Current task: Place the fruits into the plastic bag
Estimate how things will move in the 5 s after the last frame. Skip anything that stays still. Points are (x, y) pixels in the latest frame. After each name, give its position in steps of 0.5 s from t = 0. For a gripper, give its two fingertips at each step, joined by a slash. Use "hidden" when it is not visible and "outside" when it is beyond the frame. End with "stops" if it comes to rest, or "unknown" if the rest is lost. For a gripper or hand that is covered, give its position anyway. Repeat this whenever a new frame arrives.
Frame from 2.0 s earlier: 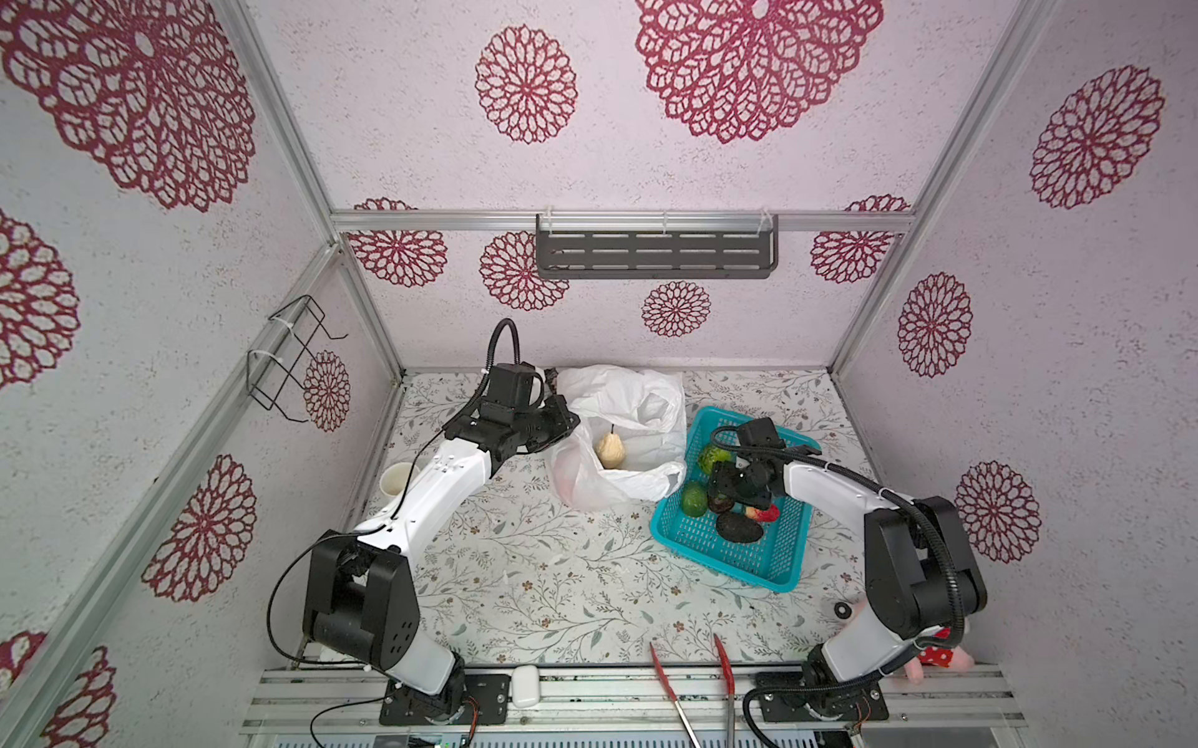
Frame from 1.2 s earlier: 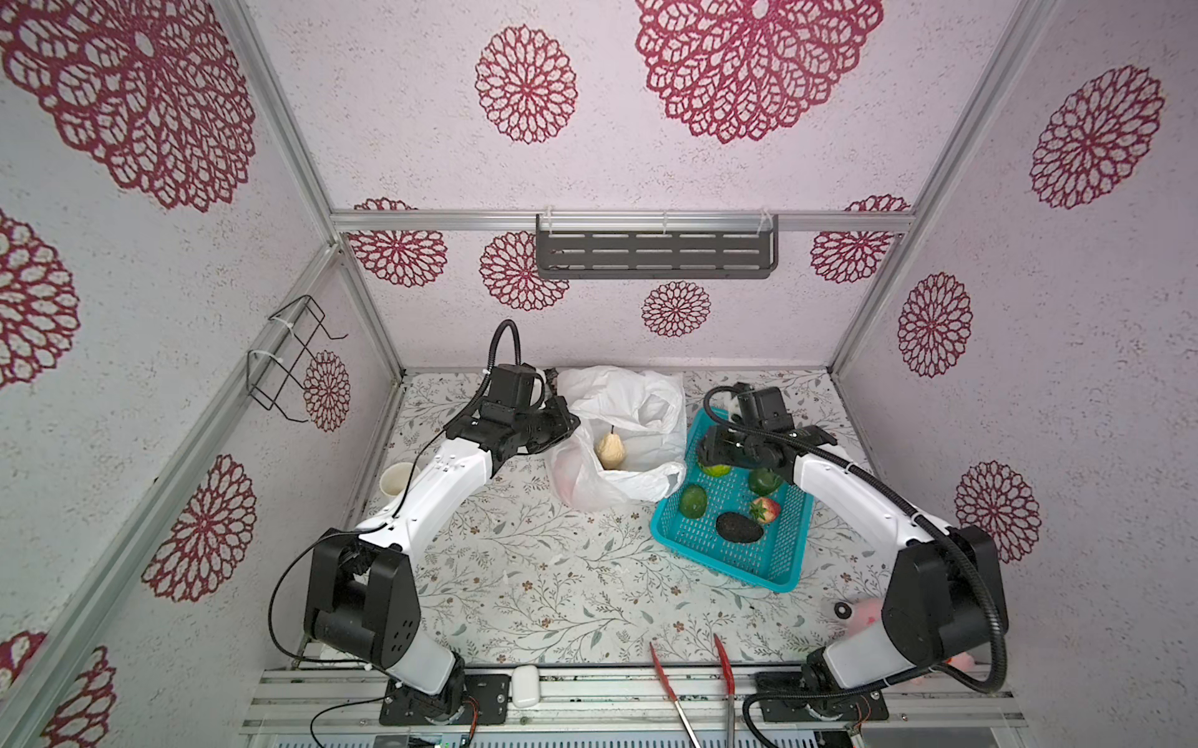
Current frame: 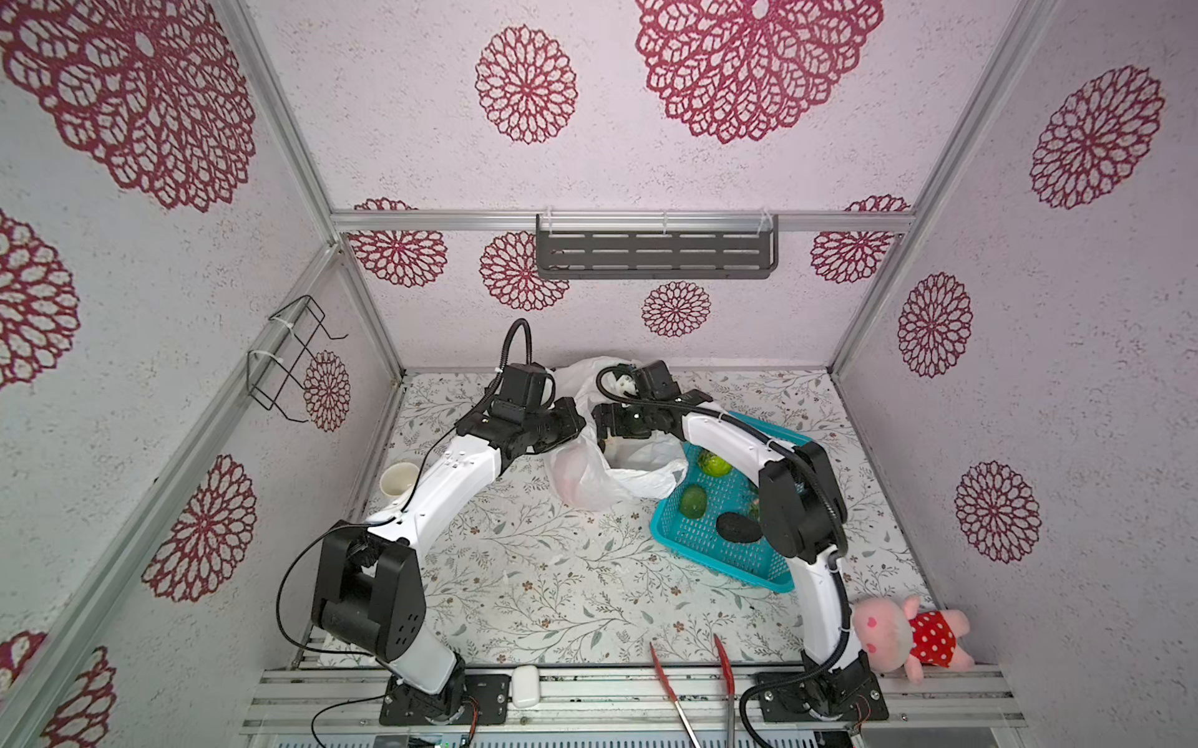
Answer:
green lime: (693, 501) (693, 501) (693, 501) (693, 501) (680, 477) (650, 423) hidden hidden (603, 439) stops
robot's right gripper: (585, 425)/(615, 426) (651, 421)/(682, 422) (690, 476)/(722, 482) (683, 503)/(709, 505) (693, 492)/(711, 493) (643, 429)/(659, 427) (599, 484)/(625, 477) (637, 434)/(671, 428) (720, 425)/(754, 441) (707, 447)/(737, 464) (706, 455)/(730, 468)

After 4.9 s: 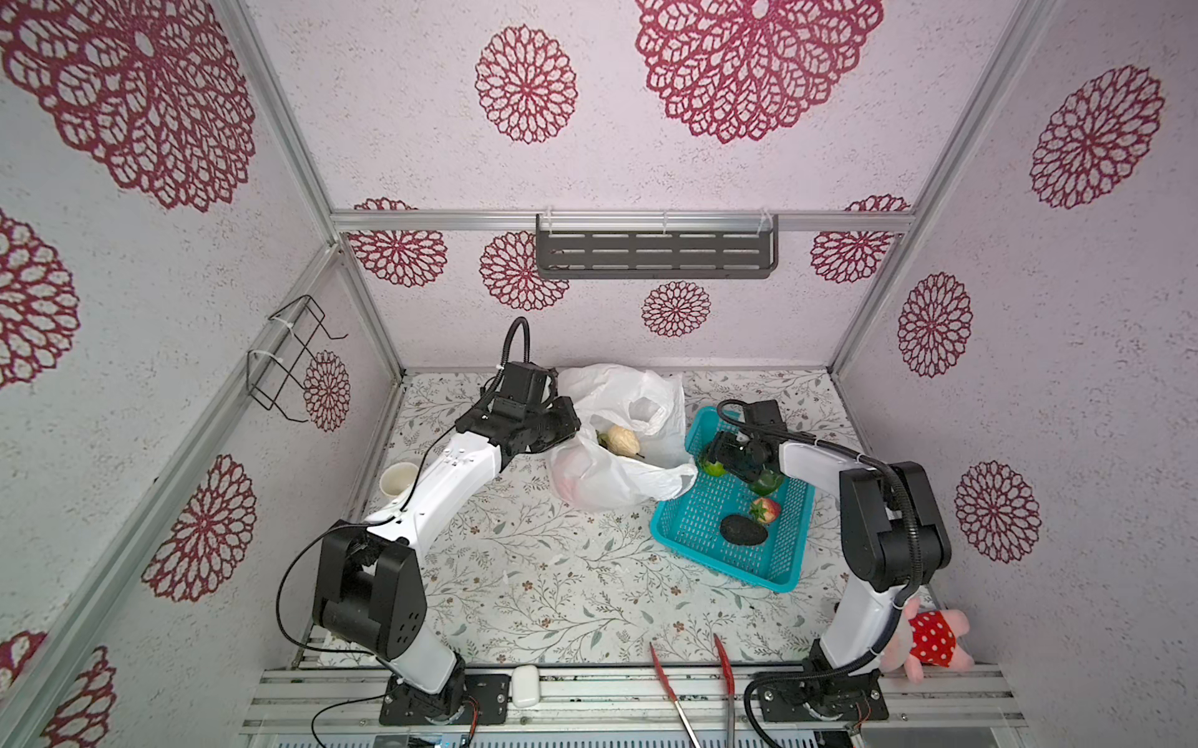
light green bumpy fruit: (713, 460) (680, 420) (620, 424) (595, 429) (595, 433) stops
dark green avocado: (764, 479) (764, 479) hidden hidden hidden (764, 479) (762, 478) (756, 473) (710, 445) (606, 428) (595, 419)
robot's right gripper: (705, 454)/(729, 467) (658, 410)/(680, 414) (588, 438)/(607, 440) (577, 415)/(603, 422) (627, 421)/(657, 424) (743, 442)/(783, 463) (743, 463)/(782, 484) (743, 473)/(764, 484) (700, 428)/(719, 433) (594, 455)/(608, 452) (583, 409)/(605, 411)

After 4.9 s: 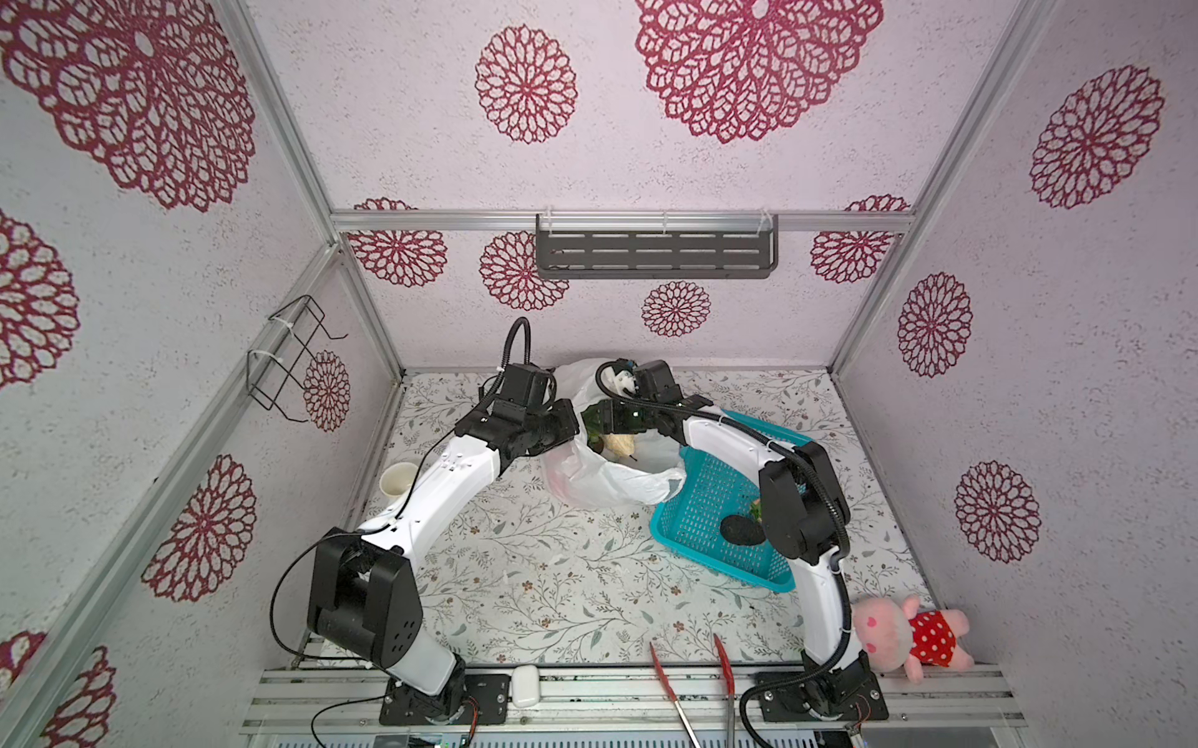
red strawberry: (764, 511) (764, 511) (764, 511) (764, 511) (765, 512) hidden hidden (689, 413) (623, 430) (588, 420) (589, 423)
robot's right gripper: (586, 419)/(603, 419) (587, 415)/(614, 417) (658, 424)/(688, 429) (736, 475)/(774, 507) (745, 484)/(771, 525) (752, 478)/(772, 516) (750, 489)/(763, 510) (729, 451)/(741, 464) (599, 437)/(611, 441) (572, 418)/(592, 423) (597, 426)/(624, 428)

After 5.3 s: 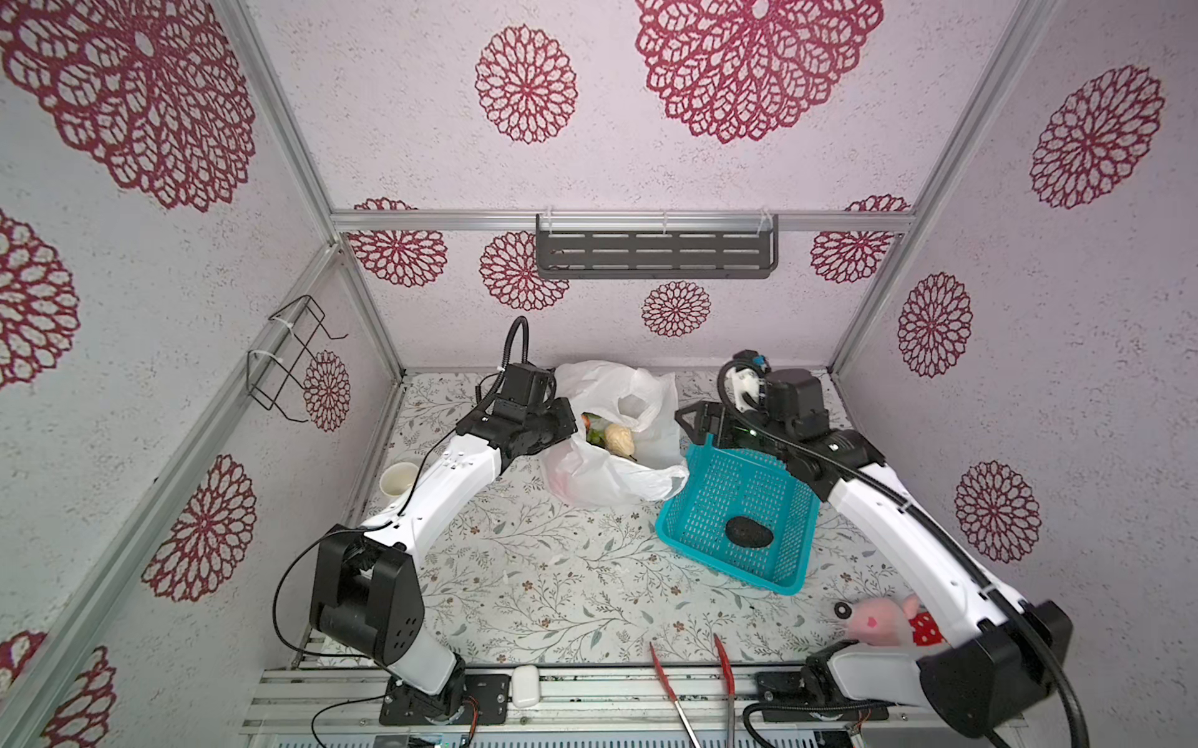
light green bumpy fruit: (597, 438) (597, 436) (597, 436) (597, 436) (597, 436) (587, 434) (570, 432) (575, 436) stops
dark green avocado: (599, 426) (597, 423) (597, 423) (597, 423) (597, 423) (586, 422) (567, 421) hidden hidden (569, 421) (569, 422)
black avocado: (749, 531) (749, 531) (749, 530) (734, 504) (689, 433) (627, 420) (593, 439) (593, 454) (601, 466) stops
robot's left gripper: (570, 422)/(571, 422) (572, 421)/(573, 420) (572, 422)/(574, 422) (573, 422)/(574, 422) (573, 422)/(574, 422) (564, 417)/(565, 417) (539, 415)/(540, 415) (552, 418)/(553, 417) (531, 408)/(579, 398) (414, 463)/(459, 439) (400, 457)/(443, 434)
robot's right gripper: (674, 417)/(711, 418) (718, 515)/(767, 519) (724, 532)/(772, 533) (725, 524)/(765, 528) (690, 439)/(727, 446) (574, 447)/(602, 447) (560, 437)/(586, 441) (641, 406)/(676, 405) (767, 417)/(817, 434) (812, 486)/(862, 510) (794, 462)/(845, 478)

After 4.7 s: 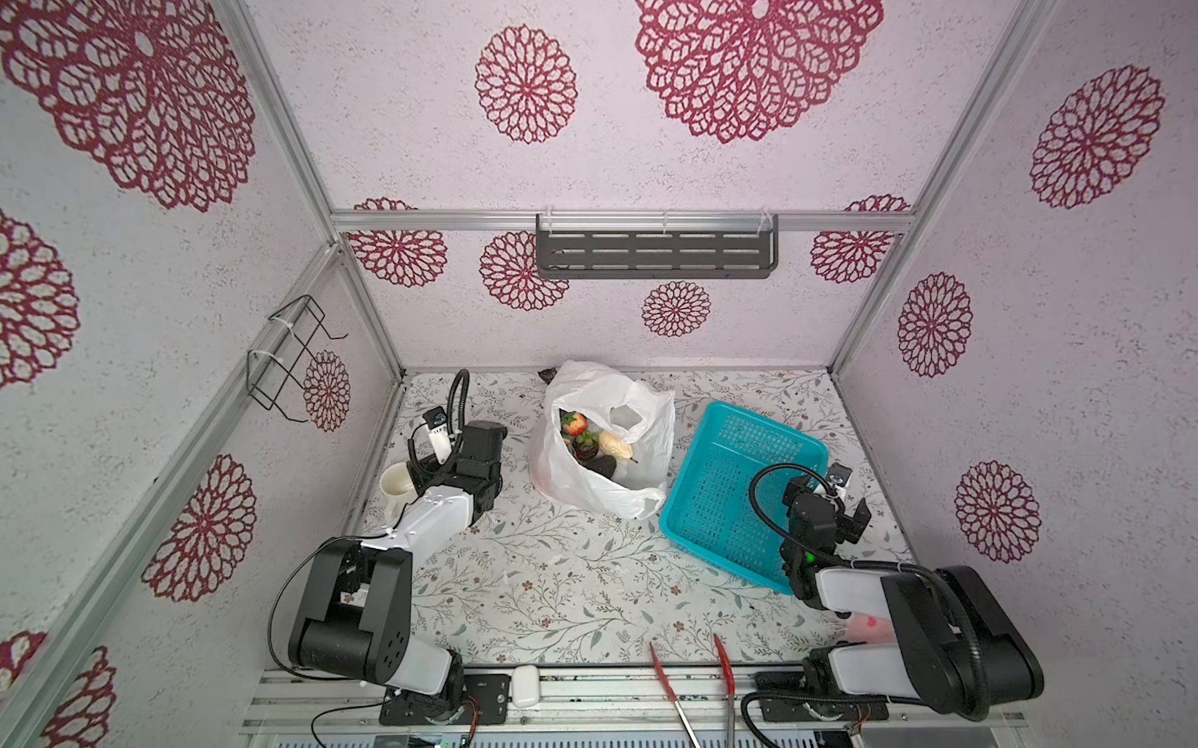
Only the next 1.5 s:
robot's left gripper: (410, 466)/(452, 444) (394, 459)/(439, 437) (392, 486)/(437, 465) (395, 476)/(441, 457)
robot's right gripper: (809, 478)/(859, 500) (793, 460)/(843, 473) stops

